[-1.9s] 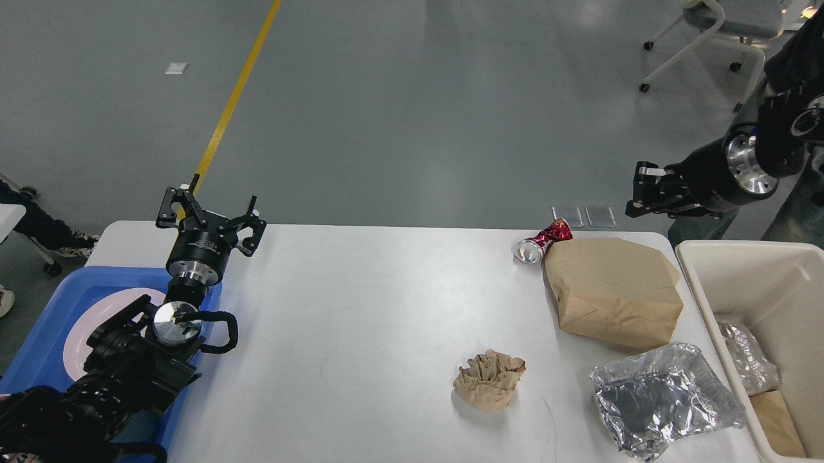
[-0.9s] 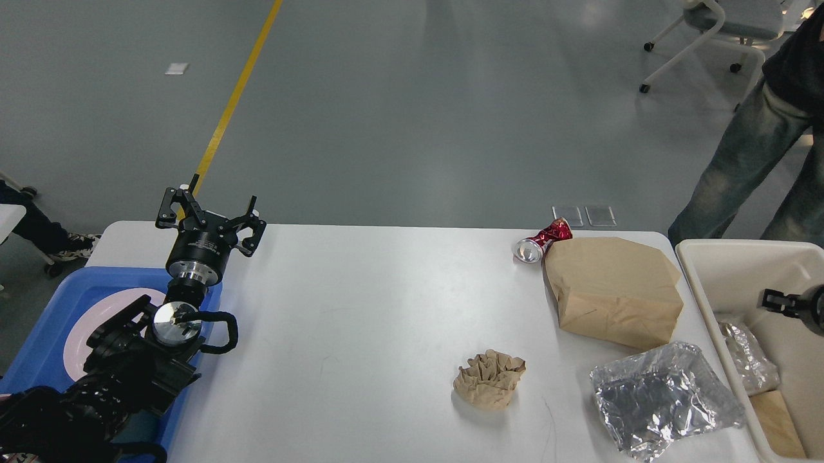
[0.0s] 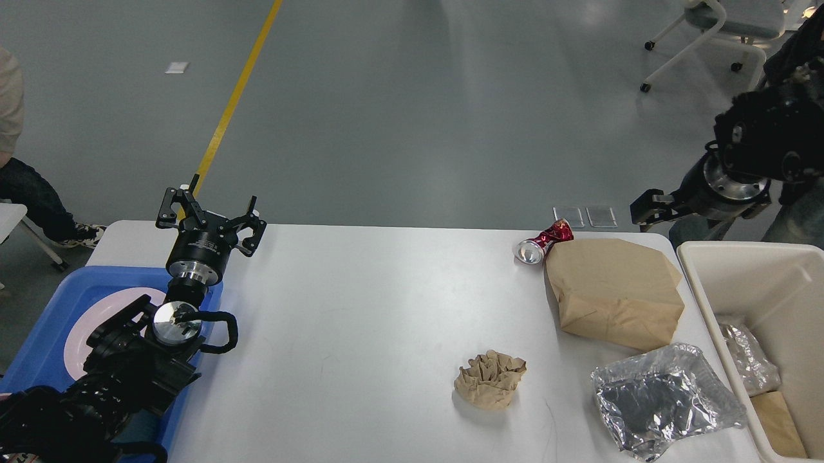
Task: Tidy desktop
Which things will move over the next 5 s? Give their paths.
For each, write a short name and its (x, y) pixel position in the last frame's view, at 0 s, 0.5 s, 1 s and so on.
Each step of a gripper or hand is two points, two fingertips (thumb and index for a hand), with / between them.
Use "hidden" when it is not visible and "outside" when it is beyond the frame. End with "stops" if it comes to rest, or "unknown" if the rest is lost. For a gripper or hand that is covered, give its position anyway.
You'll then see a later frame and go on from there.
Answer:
crushed red can: (543, 243) (543, 243) (543, 243) (543, 243) (543, 243) (543, 243) (543, 243) (543, 243) (514, 258) (474, 294) (467, 300)
crumpled brown paper ball: (489, 379) (489, 379) (483, 383) (484, 385) (486, 393) (514, 342) (618, 184) (803, 272) (777, 409) (770, 416) (769, 415)
hand on the left: outside (14, 93)/(22, 107) (40, 135)/(41, 149) (175, 56)/(175, 67) (192, 81)/(190, 93) (235, 94)/(232, 106) (320, 80)/(317, 96) (526, 141)/(547, 159) (526, 224)/(541, 234) (474, 229)/(490, 241) (350, 116)/(351, 126)
hand on the right: outside (54, 51)/(53, 62) (71, 18)/(78, 26) outside (261, 3)/(266, 6) (299, 9)/(308, 13) (393, 27)/(399, 34) outside outside outside (489, 102)/(497, 111)
robot's right gripper: (648, 225)/(711, 223) (532, 316)/(591, 297) (463, 382)/(515, 376) (466, 382)/(515, 378) (490, 390)/(490, 390) (509, 350)/(509, 350) (618, 165)/(618, 165) (813, 264)/(813, 264) (818, 342)/outside (784, 283)/outside (664, 208)/(730, 218)

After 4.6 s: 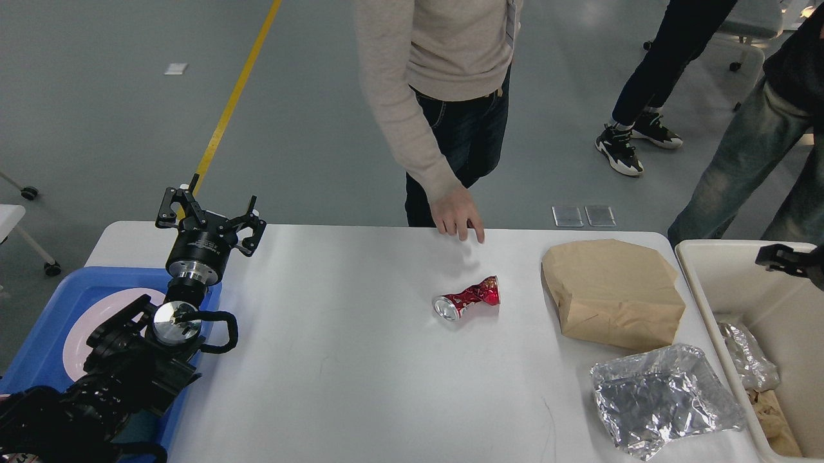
large brown paper bag: (613, 295) (613, 295) (613, 295) (613, 295) (613, 295) (611, 298) (606, 279) (667, 203) (780, 199) hidden (788, 405)
hand on the left: (466, 229)/(482, 242) (329, 96)/(328, 105) (313, 61)/(313, 71) (264, 47)/(263, 59) (223, 50)/(224, 62) (146, 32)/(145, 42) (29, 48)/(31, 59) (6, 100)/(6, 109) outside outside outside
hand on the right: outside (489, 102)/(497, 111) (436, 72)/(443, 81) (365, 45)/(375, 54) (295, 68)/(302, 77) (186, 97)/(179, 108) (97, 76)/(93, 86) (90, 88)/(101, 97) (49, 121)/(45, 131) outside outside
robot's right gripper: (776, 266)/outside (651, 207)/(718, 215) (656, 260)/(718, 267) (655, 303)/(711, 317) (657, 301)/(694, 311) (662, 314)/(662, 314) (657, 277)/(657, 277) (711, 177)/(711, 177) outside outside outside

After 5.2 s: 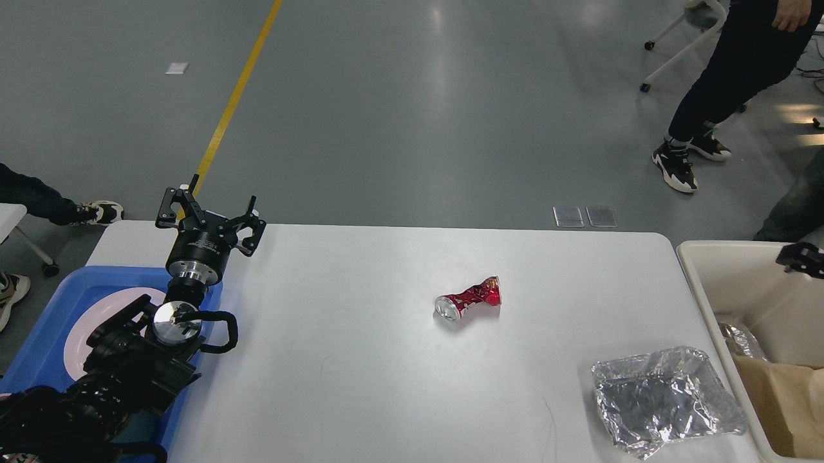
crinkled silver foil sheet: (666, 400) (666, 400) (666, 400) (667, 400) (673, 401) (684, 387) (713, 305) (776, 220) (815, 275) (775, 330) (741, 337)
robot's right gripper: (794, 267)/outside (671, 261)/(741, 266) (619, 318)/(680, 311) (584, 381)/(638, 373) (596, 389)/(617, 387) (607, 385)/(607, 385) (638, 295)/(638, 295) (705, 158)/(705, 158) (795, 232)/(823, 240) (779, 261)/outside (694, 213)/(757, 221)

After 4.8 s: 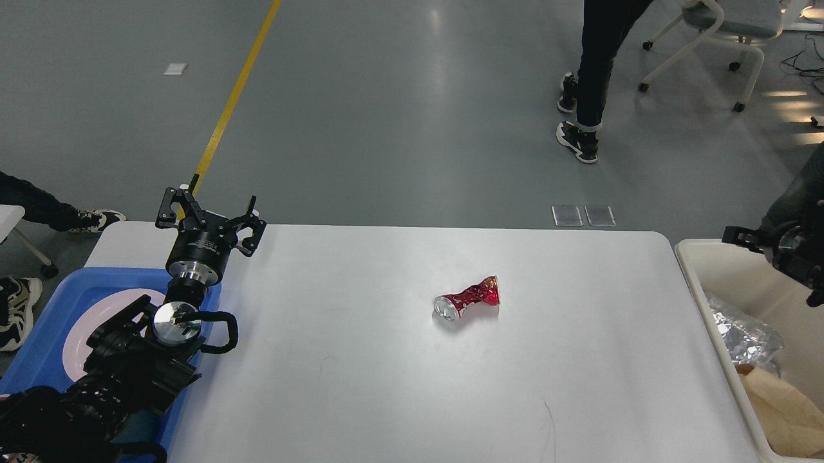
crushed red can: (467, 300) (467, 300) (467, 300) (467, 300) (467, 300) (467, 300) (467, 300) (467, 300) (469, 300) (470, 301) (481, 284)
robot's right gripper: (739, 234)/(801, 248) (638, 216)/(704, 215) (622, 226)/(695, 215) (519, 278)/(569, 299) (481, 273)/(518, 304) (467, 270)/(500, 303) (465, 281)/(495, 316) (462, 283)/(490, 317) (468, 287)/(486, 307) (470, 291)/(480, 303) (477, 286)/(477, 287)

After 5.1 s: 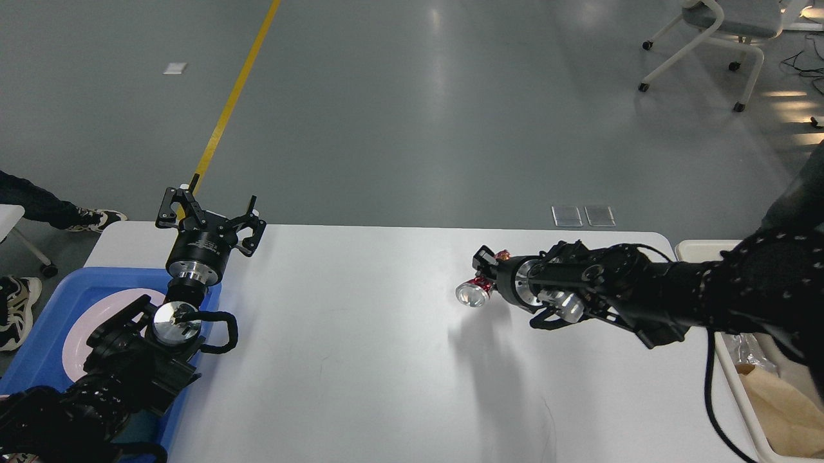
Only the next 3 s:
crushed red can: (483, 280) (590, 137) (778, 215) (803, 318) (800, 417) (798, 427) (798, 427)
robot's right gripper: (491, 272)/(491, 272) (585, 129)/(586, 129) (799, 203)/(805, 212) (822, 273)/outside (780, 249)/(804, 297) (723, 118)/(681, 162) (721, 148)/(670, 180)

